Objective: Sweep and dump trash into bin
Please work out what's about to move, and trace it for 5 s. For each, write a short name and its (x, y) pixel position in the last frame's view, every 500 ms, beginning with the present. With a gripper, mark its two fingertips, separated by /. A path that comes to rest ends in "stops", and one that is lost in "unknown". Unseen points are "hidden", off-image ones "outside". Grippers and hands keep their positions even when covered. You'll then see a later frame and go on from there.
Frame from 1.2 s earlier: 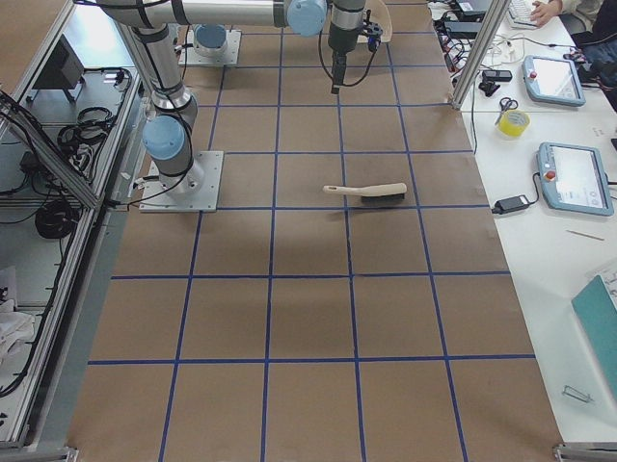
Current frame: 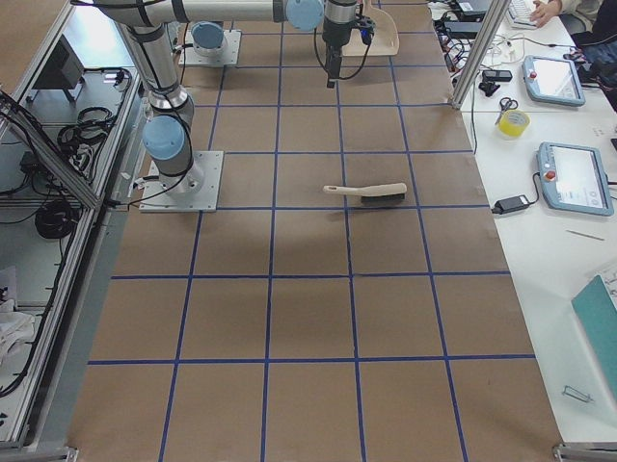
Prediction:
beige dustpan: (373, 30) (375, 36) (378, 42) (379, 46) (378, 47) stops
robot's left gripper: outside outside (377, 5)/(370, 5) (379, 8)/(372, 8) (382, 11)/(374, 11) stops

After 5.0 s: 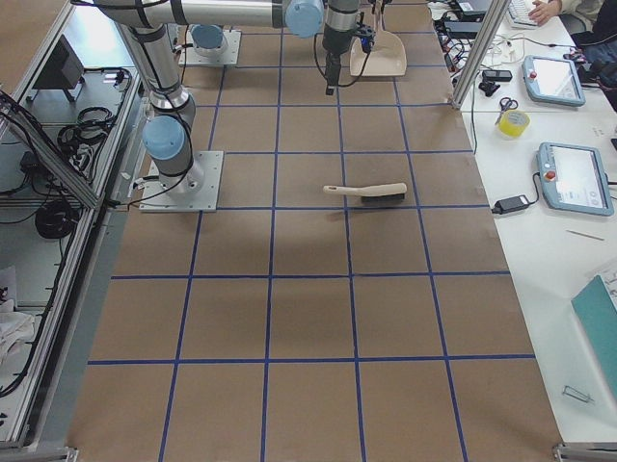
robot's left gripper: (382, 15)/(374, 15) (380, 15)/(373, 14) (376, 18)/(369, 17) (377, 18)/(369, 18) (377, 19)/(369, 19) (381, 17)/(366, 16) (381, 2)/(364, 3) outside outside outside outside

